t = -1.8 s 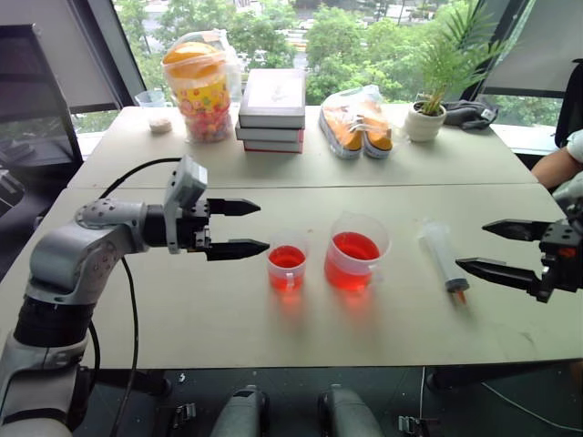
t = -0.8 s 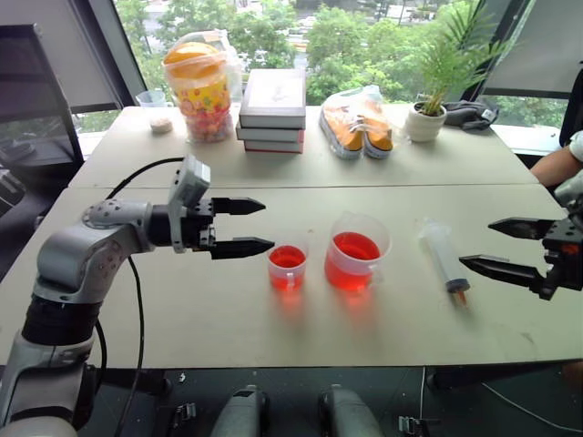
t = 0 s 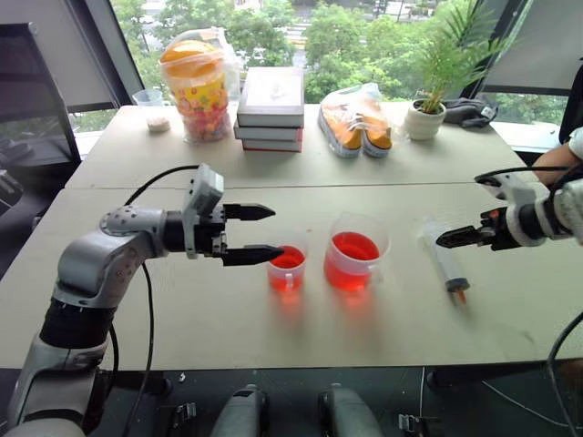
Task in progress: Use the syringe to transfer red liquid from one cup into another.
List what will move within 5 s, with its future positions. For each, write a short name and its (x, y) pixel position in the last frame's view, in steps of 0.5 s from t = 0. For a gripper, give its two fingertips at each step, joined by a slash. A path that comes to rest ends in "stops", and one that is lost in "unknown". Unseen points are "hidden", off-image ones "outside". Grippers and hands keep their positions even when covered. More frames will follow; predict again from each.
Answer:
clear plastic syringe with orange tip: (444, 259) (446, 256) (437, 185) (400, 127) (366, 206) (363, 216) (365, 215) (367, 214) (369, 210) (369, 208) (353, 180)
left gripper: (275, 213)/(284, 251) (271, 214)/(283, 253) (269, 207)/(281, 246) (271, 186)/(281, 221) (318, 169)/(322, 206) (363, 179)/(365, 220) (372, 177)/(374, 206) (380, 175)/(383, 192) (387, 169)/(391, 176) (388, 165)/(392, 170) (341, 151)/(347, 167)
right gripper: (444, 235)/(435, 242) (431, 247)/(425, 255) (425, 178)/(416, 184) (403, 113)/(379, 123) (370, 188)/(346, 202) (366, 200)/(343, 217) (367, 201)/(345, 216) (368, 201)/(347, 215) (369, 200)/(348, 214) (368, 203)/(347, 217) (353, 178)/(329, 193)

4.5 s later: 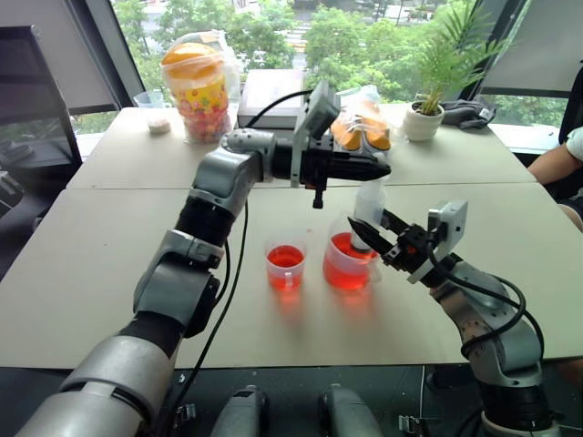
clear plastic syringe with orange tip: (369, 208) (353, 180) (337, 152) (302, 147) (289, 182) (288, 194) (282, 200) (282, 203) (292, 186) (349, 135) (421, 180)
left gripper: (388, 165)/(392, 170) (341, 151)/(347, 167) (293, 137)/(303, 163) (251, 127)/(262, 159) (267, 119)/(278, 152) (291, 129)/(294, 142) (283, 144)/(285, 149) (283, 152)/(285, 157) (275, 149)/(279, 171) (265, 166)/(271, 200) (267, 196)/(273, 231)
right gripper: (368, 203)/(347, 217) (353, 178)/(329, 193) (337, 153)/(311, 169) (304, 149)/(278, 166) (291, 180)/(269, 198) (289, 191)/(270, 208) (283, 192)/(264, 210) (281, 191)/(263, 209) (294, 173)/(273, 190) (354, 121)/(330, 134) (416, 164)/(400, 173)

